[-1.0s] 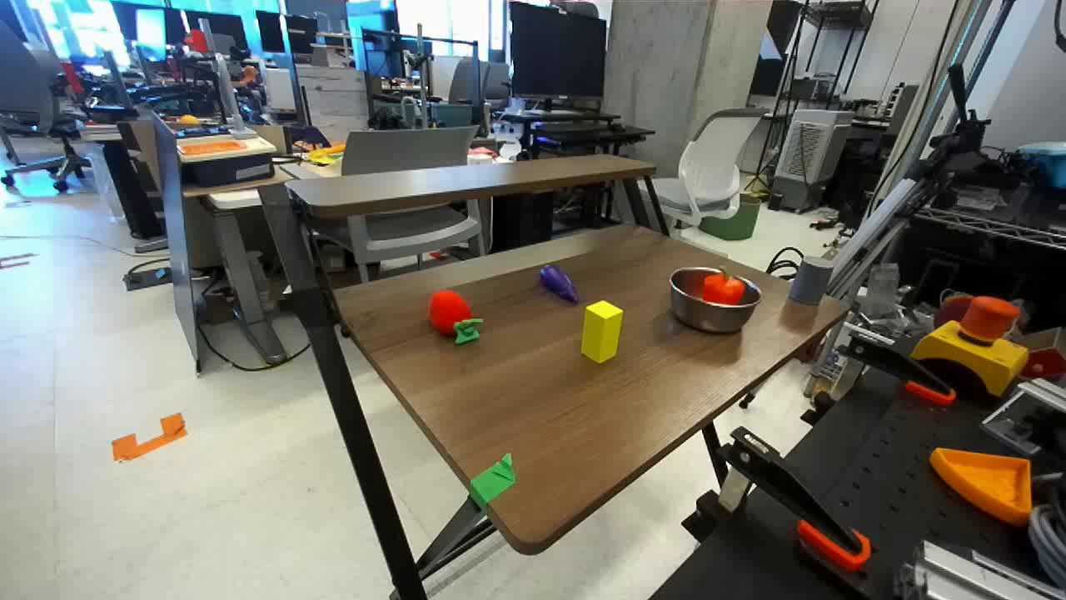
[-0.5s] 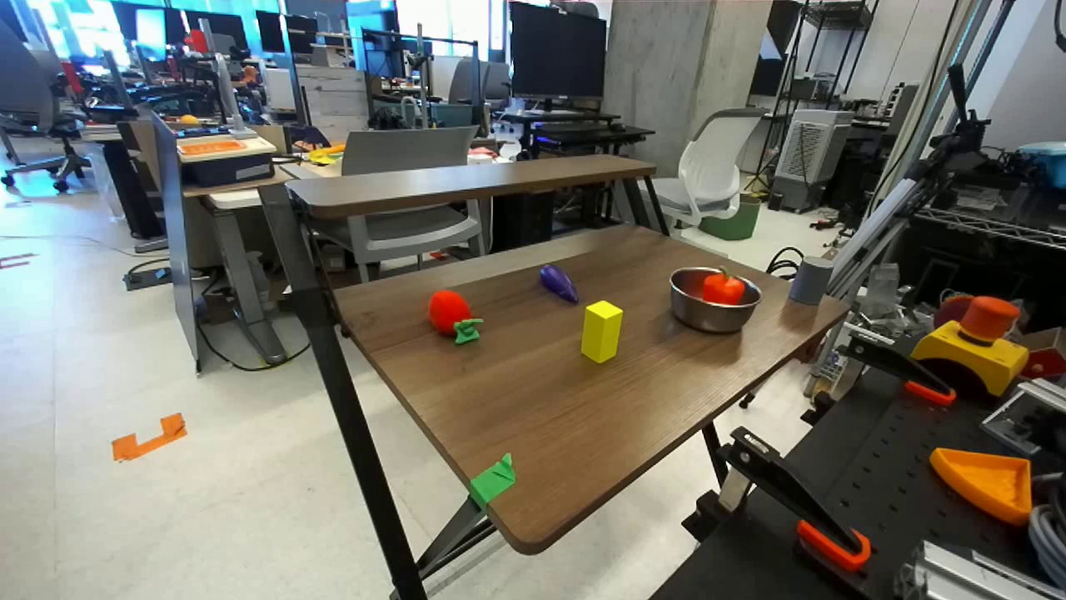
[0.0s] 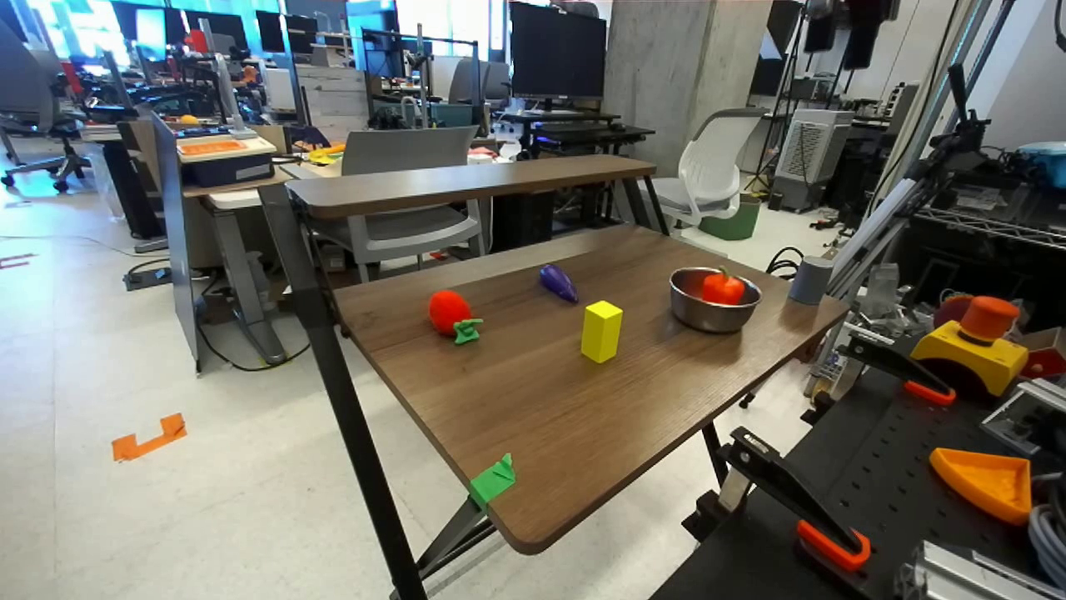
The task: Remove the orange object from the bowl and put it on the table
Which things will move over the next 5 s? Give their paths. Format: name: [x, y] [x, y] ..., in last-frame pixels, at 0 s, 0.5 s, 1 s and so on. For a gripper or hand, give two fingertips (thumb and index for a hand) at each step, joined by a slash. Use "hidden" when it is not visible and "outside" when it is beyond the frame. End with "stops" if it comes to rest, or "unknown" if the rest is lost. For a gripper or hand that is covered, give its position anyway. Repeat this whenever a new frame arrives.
orange bell pepper: [721, 292] [721, 292] [721, 292] [721, 292] [721, 292] [718, 291] [716, 258] [707, 206] [670, 184] [657, 195] [660, 227]
human hand: outside outside outside outside outside outside outside outside [1036, 223]/[1016, 240] [1036, 242]/[1015, 257] [1036, 273]/[1013, 287]
gripper: [859, 66]/[824, 50] [760, 161]/[719, 163] [732, 225]/[689, 235] [738, 253]/[696, 269] [746, 272]/[703, 291] [734, 284]/[706, 298] [723, 275]/[699, 286] [727, 172]/[698, 172] [685, 143]/[656, 137] [654, 202]/[626, 198] [664, 228]/[637, 229]

